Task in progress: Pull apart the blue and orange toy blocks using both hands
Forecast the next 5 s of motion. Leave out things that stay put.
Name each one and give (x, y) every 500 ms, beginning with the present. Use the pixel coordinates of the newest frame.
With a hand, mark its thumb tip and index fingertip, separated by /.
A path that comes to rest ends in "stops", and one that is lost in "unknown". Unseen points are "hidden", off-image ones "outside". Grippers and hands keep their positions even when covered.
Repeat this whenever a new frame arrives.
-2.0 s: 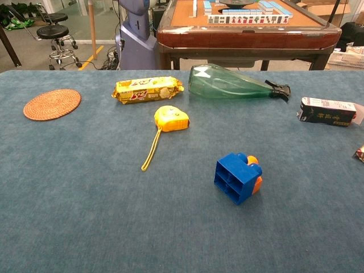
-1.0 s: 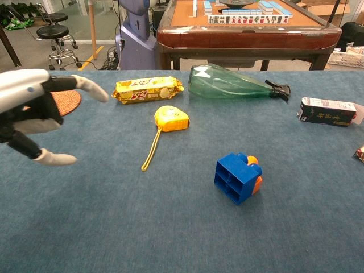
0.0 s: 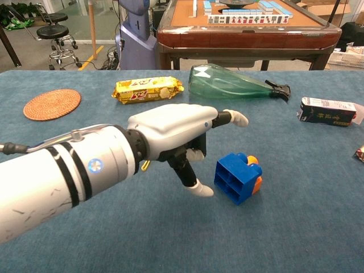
blue toy block: (237, 178) (237, 178) (237, 178) (235, 177) (229, 169) (223, 164) (223, 164) (223, 166) (223, 166) (214, 150) (206, 134)
orange toy block: (250, 175) (250, 175) (250, 175) (249, 175) (245, 171) (241, 172) (241, 172) (241, 173) (241, 172) (234, 154) (227, 138)
left robot hand: (212, 193)/(246, 124) (243, 199)/(278, 130) (258, 200)/(290, 133) (257, 196)/(286, 133) (235, 179)/(259, 119) (211, 179)/(229, 135) (217, 183)/(229, 144) (218, 182)/(226, 146) (220, 181)/(223, 146) (213, 165)/(213, 129) (205, 149)/(204, 112)

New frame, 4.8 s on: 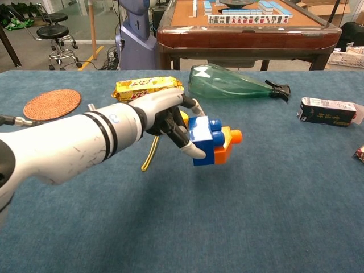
blue toy block: (205, 140) (208, 124) (216, 116) (209, 113) (206, 111) (213, 114) (214, 114) (213, 116) (211, 118) (212, 120) (215, 121)
orange toy block: (225, 144) (229, 128) (238, 120) (231, 115) (228, 113) (234, 117) (234, 117) (233, 119) (230, 121) (230, 124) (231, 127)
left robot hand: (204, 156)/(204, 118) (207, 140)/(206, 102) (216, 131)/(213, 93) (211, 126)/(204, 90) (208, 125)/(201, 89) (214, 129)/(208, 92) (215, 129)/(209, 92) (214, 131)/(207, 94) (212, 134)/(205, 96) (213, 135)/(206, 98) (218, 136)/(210, 99)
right robot hand: outside (291, 94)/(276, 74) (263, 93)/(246, 74) (258, 107)/(240, 90) (257, 111)/(243, 95) (254, 114)/(241, 100) (252, 116)/(242, 100) (251, 119)/(242, 103) (251, 121)/(243, 105) (249, 123)/(241, 107) (246, 128)/(238, 110)

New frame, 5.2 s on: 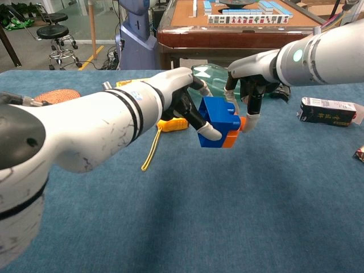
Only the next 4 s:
blue toy block: (217, 122) (215, 119) (214, 121) (205, 123) (197, 133) (185, 131) stops
orange toy block: (231, 128) (230, 126) (229, 128) (235, 131) (247, 139) (262, 165) stops
left robot hand: (220, 136)/(212, 99) (218, 134)/(208, 97) (218, 135)/(207, 97) (208, 136)/(198, 101) (199, 143)/(196, 109) (175, 139)/(172, 85) (85, 123)/(91, 65) outside outside
right robot hand: (245, 130)/(237, 111) (245, 134)/(236, 114) (241, 134)/(233, 114) (250, 136)/(242, 118) (264, 143)/(255, 126) (274, 135)/(241, 92) (314, 125)/(273, 77) outside outside

